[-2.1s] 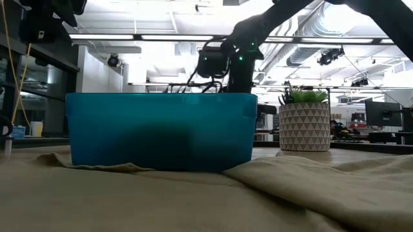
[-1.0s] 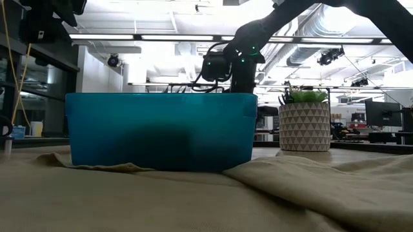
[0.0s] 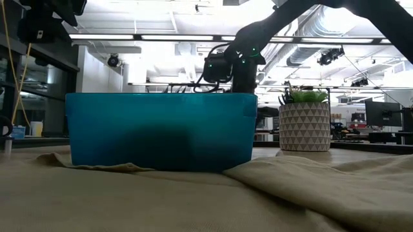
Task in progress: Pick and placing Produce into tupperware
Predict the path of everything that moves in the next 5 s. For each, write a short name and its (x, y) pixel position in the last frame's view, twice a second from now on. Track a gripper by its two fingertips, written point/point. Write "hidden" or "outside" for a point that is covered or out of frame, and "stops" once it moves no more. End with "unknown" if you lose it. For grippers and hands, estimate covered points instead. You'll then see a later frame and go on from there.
red strawberry: hidden hidden hidden hidden (186, 65) (162, 16) (155, 20) (148, 24) (156, 67) (165, 92) (168, 94)
robot's right gripper: (229, 143)/(244, 145) (234, 149)/(249, 150) (235, 149)/(245, 150) (216, 129)/(226, 130) (178, 65)/(186, 70) (154, 6)/(163, 17) outside outside/(146, 14) (142, 75)/(161, 84) (154, 99)/(173, 105) (151, 99)/(179, 106)

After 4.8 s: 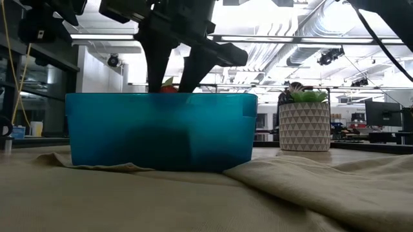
robot's left gripper: (72, 41)/(76, 27) (73, 42)/(77, 29) (75, 42)/(77, 29) (82, 40)/(86, 28) (90, 35)/(96, 22) (90, 34)/(97, 20) (92, 35)/(98, 22) stops
robot's right gripper: (157, 101)/(177, 106) (152, 79)/(183, 90) outside/(202, 0) outside outside/(272, 21) (286, 49)/(286, 65) (269, 95)/(271, 102) (250, 117)/(253, 122) (233, 138)/(236, 141) (226, 143)/(230, 144) (224, 140)/(227, 142)

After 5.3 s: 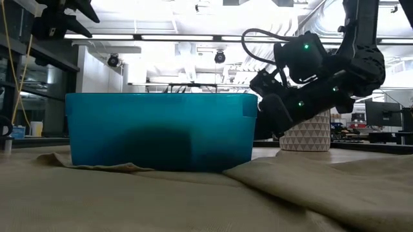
small dark berry: hidden hidden hidden hidden hidden hidden hidden (213, 63) (226, 5) hidden hidden
robot's right gripper: (225, 142)/(226, 143) (215, 150)/(216, 151) (216, 155)/(217, 154) (217, 155)/(217, 155) (217, 155)/(217, 155) (213, 148)/(214, 148) (208, 119)/(209, 120) (210, 66)/(210, 68) (222, 8)/(222, 11) outside outside

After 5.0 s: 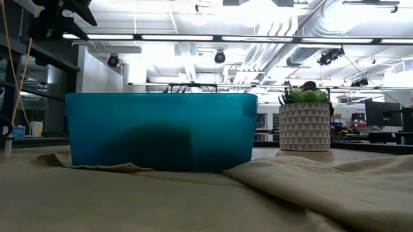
small dark berry: hidden hidden (148, 8) (156, 31) (170, 70) hidden hidden hidden hidden hidden hidden
robot's left gripper: (89, 39)/(95, 27) (89, 39)/(95, 27) (83, 29)/(88, 15) (75, 18)/(78, 2) (72, 14)/outside (70, 12)/outside (70, 12)/outside (64, 6)/outside stops
robot's right gripper: outside outside outside (149, 36)/(154, 41) (168, 71)/(174, 74) (173, 76)/(185, 82) (155, 60)/(169, 70) outside outside outside outside

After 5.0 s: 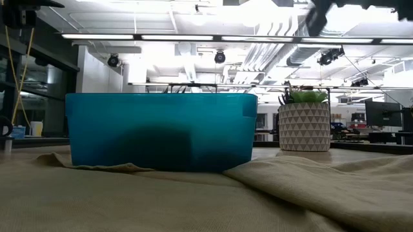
robot's right gripper: outside (308, 10)/(308, 10) (322, 17)/(322, 17) (328, 5)/(328, 5) (336, 9)/(336, 9) (337, 28)/(337, 28) (345, 36)/(345, 36) (351, 42)/(351, 42) (347, 44)/(347, 44) stops

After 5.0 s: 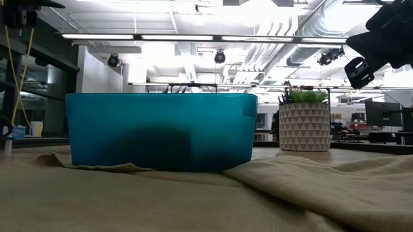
robot's left gripper: (64, 7)/outside outside outside outside (102, 7)/outside (107, 34)/(99, 25) (102, 48)/(92, 38) (96, 45)/(83, 36) stops

